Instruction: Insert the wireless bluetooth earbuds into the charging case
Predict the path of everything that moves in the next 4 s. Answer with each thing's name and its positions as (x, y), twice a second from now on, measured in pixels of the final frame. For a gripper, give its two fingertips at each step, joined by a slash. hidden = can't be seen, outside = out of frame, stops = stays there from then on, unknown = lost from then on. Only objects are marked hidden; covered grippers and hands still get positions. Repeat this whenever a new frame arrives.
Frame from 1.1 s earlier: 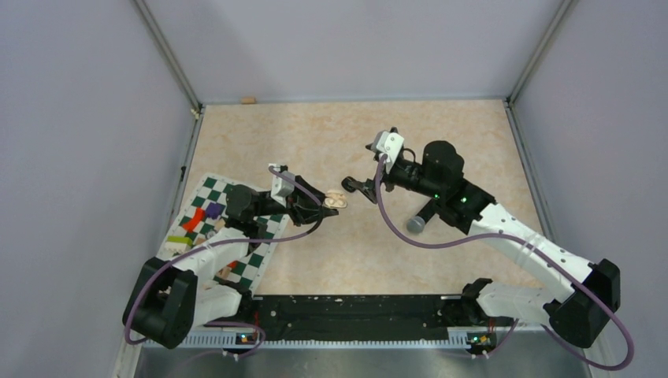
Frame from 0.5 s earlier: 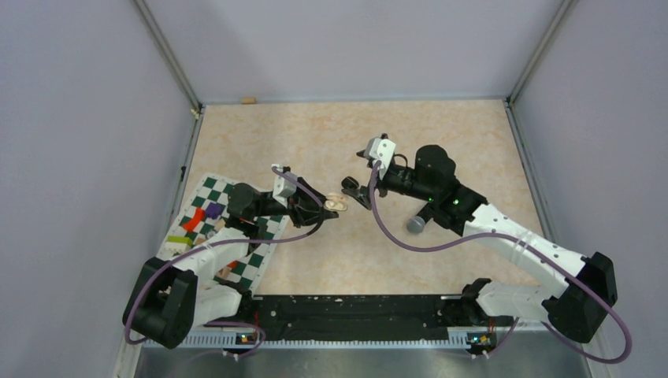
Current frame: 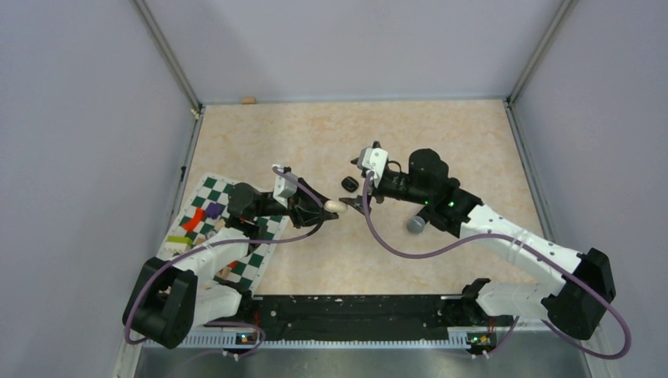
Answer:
cream earbud charging case: (334, 206) (337, 204) (345, 186) (359, 181) (377, 185) hidden hidden (383, 192) (383, 192)
robot's left gripper: (339, 206)/(339, 214) (340, 205)/(340, 213) (345, 189)/(347, 195) (363, 181)/(365, 184) (378, 187)/(382, 188) (377, 194)/(382, 195) (373, 190)/(393, 196) (362, 181)/(383, 191) (306, 122)/(332, 137)
robot's right gripper: (339, 198)/(350, 163) (353, 180)/(371, 145) (366, 177)/(385, 144) (389, 153)/(417, 126) (391, 150)/(420, 124) (393, 149)/(423, 123) (394, 151)/(423, 125) (398, 149)/(428, 124) (429, 137)/(469, 121)

